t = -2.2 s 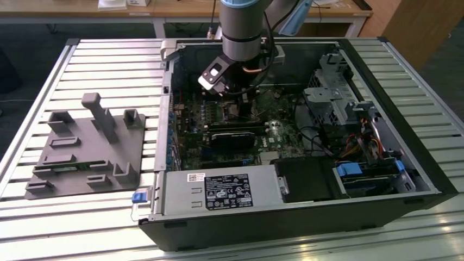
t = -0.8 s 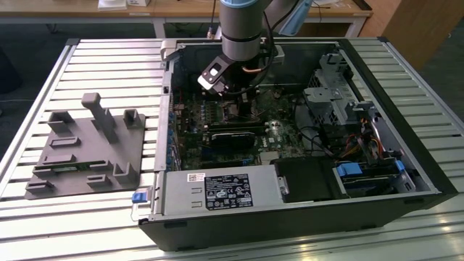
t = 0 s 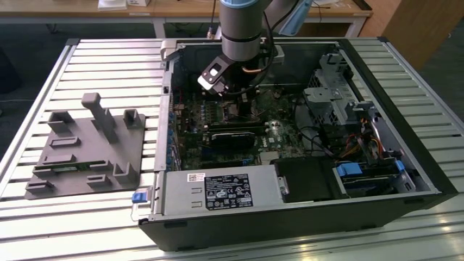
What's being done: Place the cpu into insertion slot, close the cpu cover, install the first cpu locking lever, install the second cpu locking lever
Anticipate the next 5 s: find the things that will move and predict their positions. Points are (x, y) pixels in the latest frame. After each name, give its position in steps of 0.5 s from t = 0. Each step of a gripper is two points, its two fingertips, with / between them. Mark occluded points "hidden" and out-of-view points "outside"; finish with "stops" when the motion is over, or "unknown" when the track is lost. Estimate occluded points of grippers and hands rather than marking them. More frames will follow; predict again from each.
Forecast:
gripper: (241, 122)/(238, 108) (241, 122)/(238, 107) (241, 119)/(238, 105) (241, 117)/(239, 107) (241, 115)/(240, 110) (240, 112)/(240, 111) (240, 111)/(240, 111) (241, 111)/(240, 110) (241, 109)/(241, 109) (241, 106)/(241, 106) (242, 101)/(242, 101)

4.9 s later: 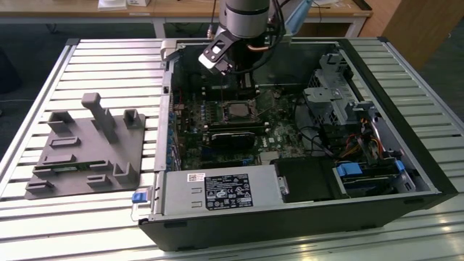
gripper: (241, 102)/(241, 102) (242, 97)/(242, 97) (242, 97)/(242, 97) (243, 98)/(243, 97) (247, 97)/(247, 97) (250, 97)/(250, 97) (254, 97)/(254, 97) (257, 97)/(257, 97) (258, 97)/(258, 96) stops

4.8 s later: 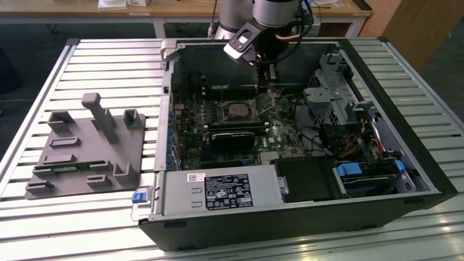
gripper: (261, 96)/(261, 96) (263, 96)/(263, 96) (264, 96)/(264, 96) (266, 96)/(266, 96) (268, 96)/(268, 96) (271, 96)/(271, 96) (272, 95)/(272, 95) (272, 95)/(272, 95) (275, 96)/(275, 96) stops

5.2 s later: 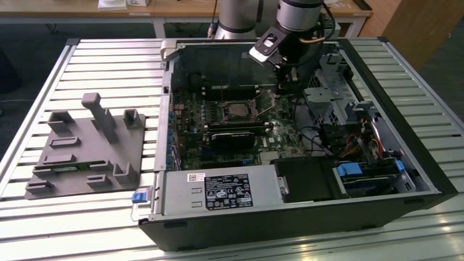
metal cpu socket cover: (263, 102) (263, 102) (263, 102) (263, 102) (262, 102) (261, 101) (259, 101) (257, 100) (254, 100) (243, 107) (239, 110)
gripper: (278, 97)/(278, 97) (280, 97)/(279, 97) (280, 98)/(280, 98) (280, 100)/(280, 100) (278, 101)/(278, 100) (274, 101)/(274, 101) (270, 101)/(270, 101) (266, 100)/(266, 100) (260, 101)/(260, 100) (257, 103)/(257, 102) (255, 104)/(255, 104)

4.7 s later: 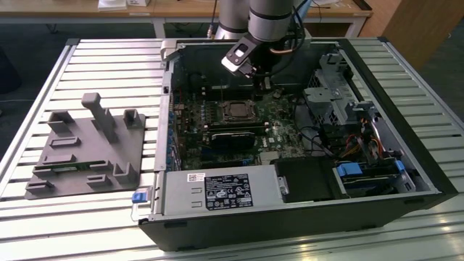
gripper: (257, 104)/(256, 103) (254, 104)/(254, 104) (251, 105)/(251, 105) (250, 106)/(250, 106) (248, 107)/(248, 107) (244, 108)/(244, 108) (241, 109)/(241, 109) (239, 110)/(239, 109) (237, 110)/(236, 110) stops

